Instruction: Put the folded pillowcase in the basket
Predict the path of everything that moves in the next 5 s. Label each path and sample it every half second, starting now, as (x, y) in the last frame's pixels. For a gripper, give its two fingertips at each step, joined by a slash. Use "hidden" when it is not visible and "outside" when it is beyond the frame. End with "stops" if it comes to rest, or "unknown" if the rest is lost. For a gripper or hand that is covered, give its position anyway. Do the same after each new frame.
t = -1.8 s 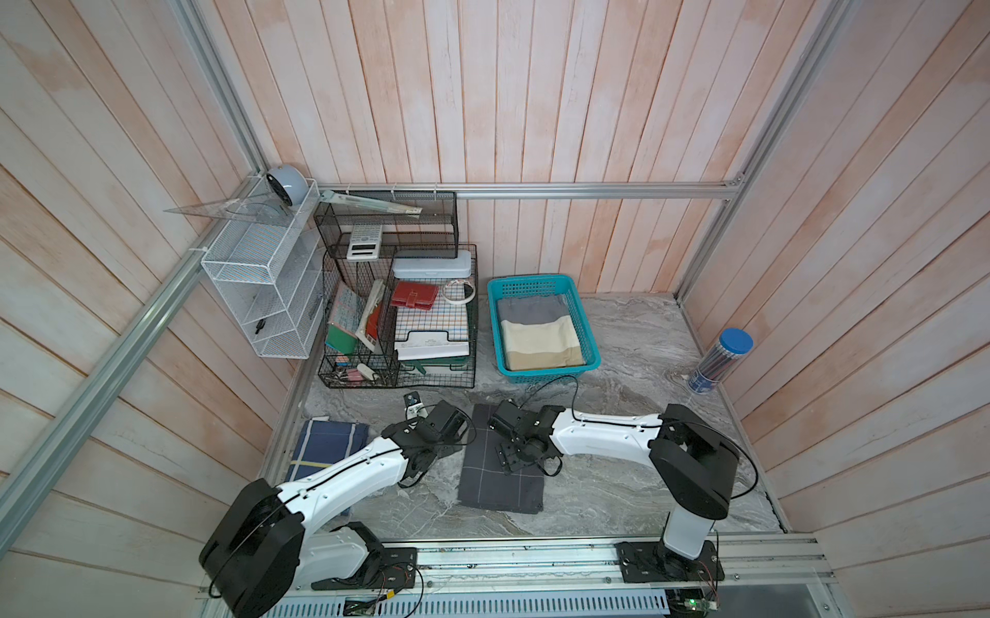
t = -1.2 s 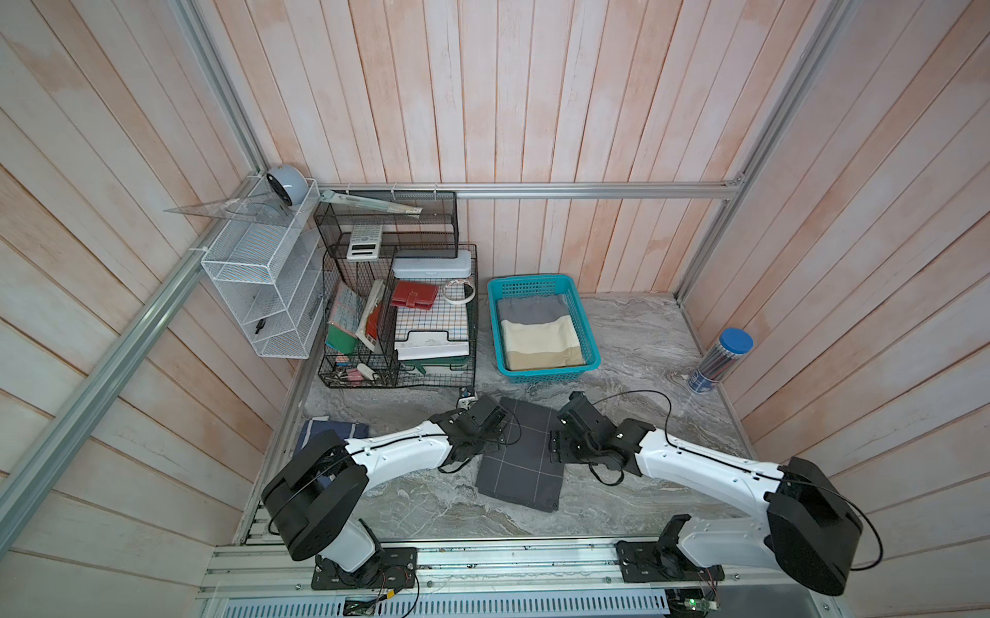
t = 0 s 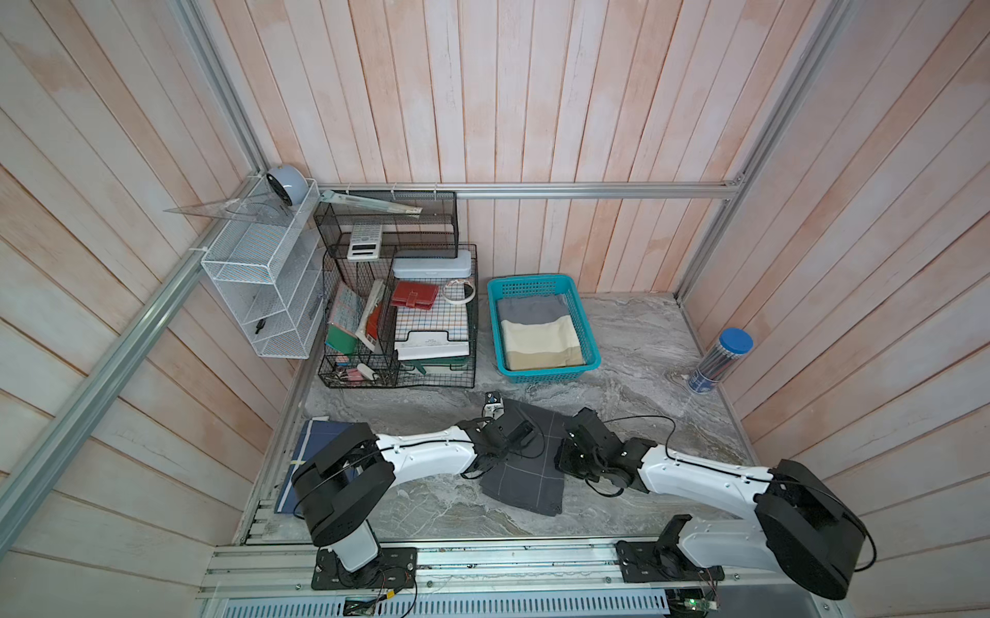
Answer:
dark gray checked pillowcase: (527, 456) (543, 409) (553, 347) (551, 311) (546, 317) (542, 327) stops
robot's left gripper: (504, 443)/(507, 443) (515, 415)/(518, 415) (533, 340)/(536, 340) (526, 309)/(529, 308) (520, 314)/(523, 314) (516, 321)/(518, 321) (508, 324)/(526, 319) (495, 320)/(521, 312) (429, 349)/(459, 335) (330, 385)/(368, 362) (246, 439)/(289, 403)
robot's right gripper: (556, 459)/(558, 460) (573, 417)/(575, 418) (591, 336)/(593, 337) (578, 306)/(580, 307) (565, 310)/(567, 311) (559, 318)/(561, 319) (556, 315)/(569, 320) (546, 300)/(560, 306) (544, 320)/(563, 328) (480, 363)/(507, 357) (368, 429)/(393, 406)

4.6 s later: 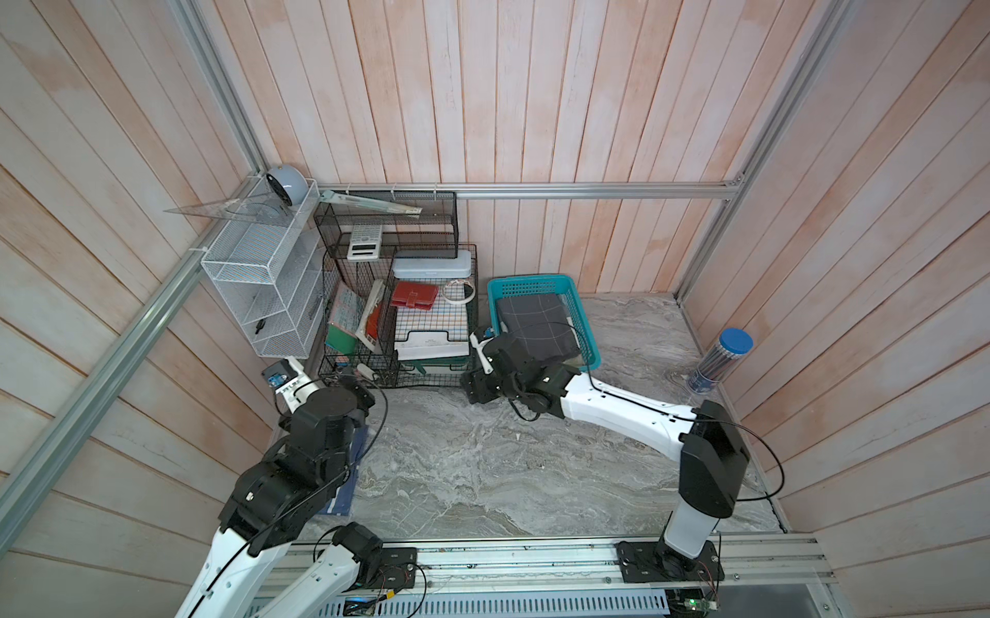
navy striped pillowcase: (322, 467) (322, 467) (322, 467) (343, 467) (412, 463) (449, 460) (467, 456) (494, 455) (505, 457) stops
robot's left gripper: (312, 394)/(352, 370) (239, 448)/(282, 411) (236, 459)/(280, 421) (238, 458)/(282, 420) (256, 441)/(306, 405) (285, 427)/(334, 395) (326, 435)/(368, 406) (378, 427)/(417, 406) (420, 441)/(459, 429) (443, 453)/(472, 444) (463, 451)/(476, 447)
robot's right gripper: (461, 381)/(488, 371) (348, 444)/(372, 418) (343, 473)/(364, 443) (357, 474)/(377, 443) (441, 461)/(463, 434) (452, 449)/(478, 426) (440, 457)/(465, 435) (493, 451)/(520, 435) (524, 441)/(552, 435) (516, 445)/(539, 443) (519, 444)/(529, 444)

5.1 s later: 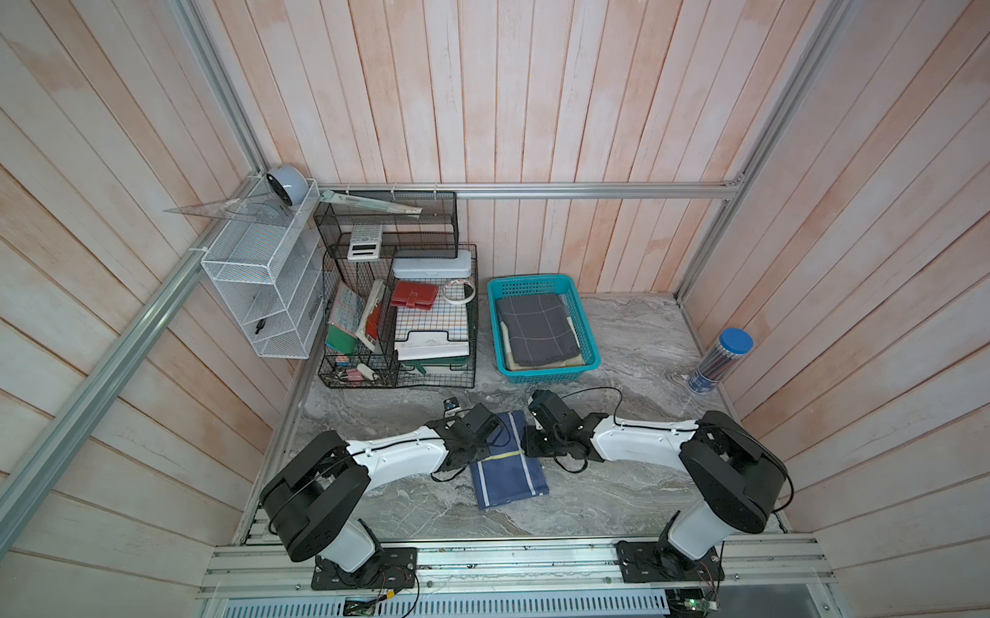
navy striped pillowcase: (506, 457) (516, 456) (534, 424) (553, 370) (551, 330) (543, 320) stops
robot's left gripper: (466, 451)/(477, 448) (482, 443)/(484, 442) (499, 417)/(501, 417) (526, 353)/(528, 353) (523, 308)/(524, 308) (520, 303)/(522, 302) (509, 313)/(519, 309) (505, 305)/(530, 298) (466, 352)/(503, 342) (395, 398)/(434, 381) (340, 396)/(381, 374)
robot's right gripper: (521, 445)/(528, 445) (532, 448)/(534, 448) (554, 424)/(555, 424) (580, 361)/(581, 361) (572, 314)/(573, 314) (562, 306)/(563, 306) (552, 312)/(560, 315) (561, 304)/(576, 309) (593, 338)/(618, 343) (613, 397)/(648, 407) (633, 391)/(673, 402)

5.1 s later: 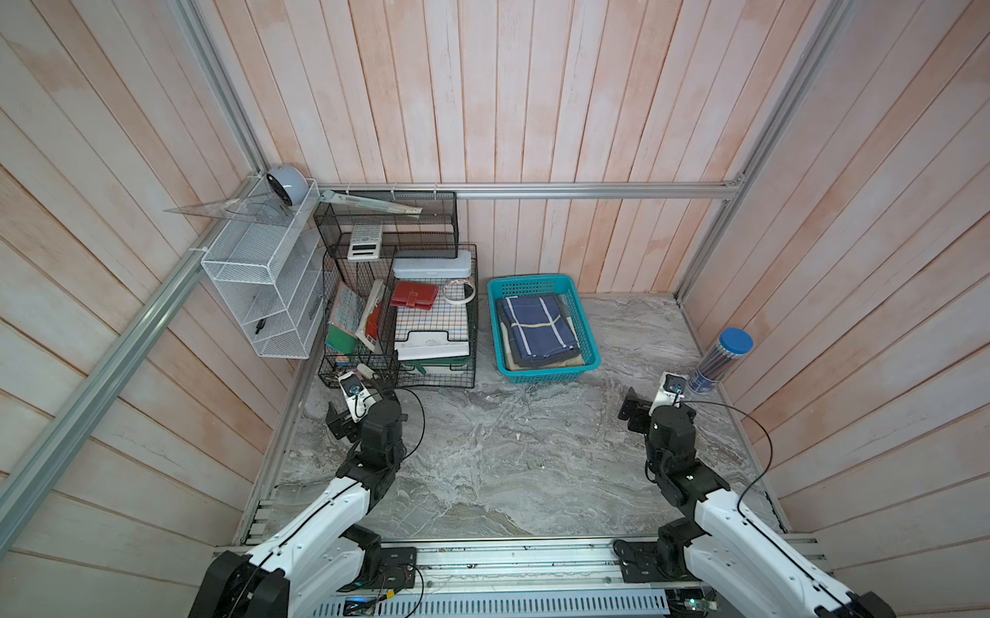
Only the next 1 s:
robot's left gripper: (332, 402)/(372, 381) (336, 398)/(374, 381) (344, 382)/(382, 369)

